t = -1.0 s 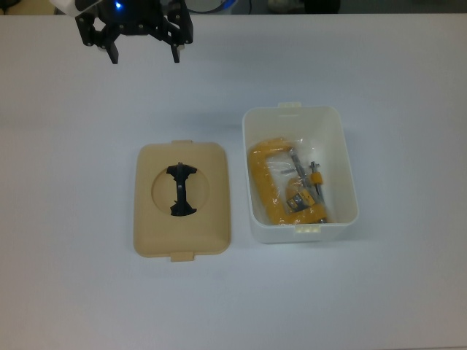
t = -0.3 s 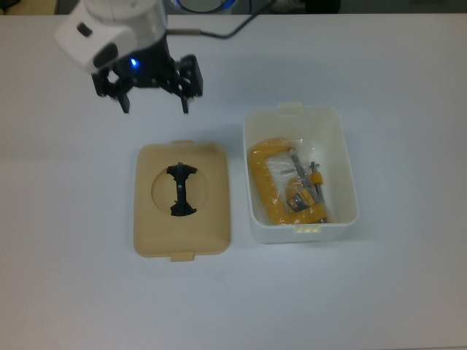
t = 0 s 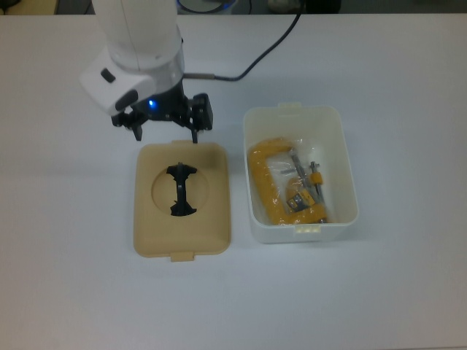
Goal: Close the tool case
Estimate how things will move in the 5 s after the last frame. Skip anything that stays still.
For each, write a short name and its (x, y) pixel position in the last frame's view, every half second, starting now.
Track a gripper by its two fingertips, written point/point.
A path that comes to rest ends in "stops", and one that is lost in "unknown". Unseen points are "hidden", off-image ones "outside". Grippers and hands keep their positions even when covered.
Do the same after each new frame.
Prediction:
tan case lid with black handle: (182, 199) (182, 199) (182, 199) (182, 199) (177, 198) (165, 193) (152, 158) (172, 154) (212, 154) (257, 150) (279, 148)
gripper: (142, 137)/(193, 140) (147, 160)/(195, 164) (153, 176)/(198, 182) (163, 183)/(192, 188) (176, 186)/(181, 187) (167, 179)/(172, 180) (149, 140)/(155, 140) (168, 134)/(174, 134) (212, 133)/(218, 134) (260, 129)/(266, 130) (281, 130)/(287, 130)

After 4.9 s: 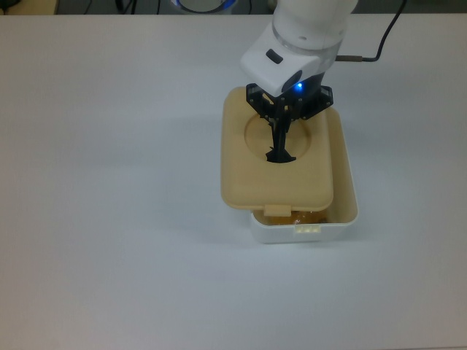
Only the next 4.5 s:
tan case lid with black handle: (277, 148) (290, 150) (297, 155) stops
gripper: (278, 129)/(284, 129) (292, 132)/(298, 132) (299, 138)/(305, 138) (289, 137)/(323, 139) (278, 118)/(329, 120) (248, 85)/(302, 84) (162, 50)/(219, 52) (114, 44)/(172, 47) (109, 42)/(167, 46) (92, 40)/(150, 45)

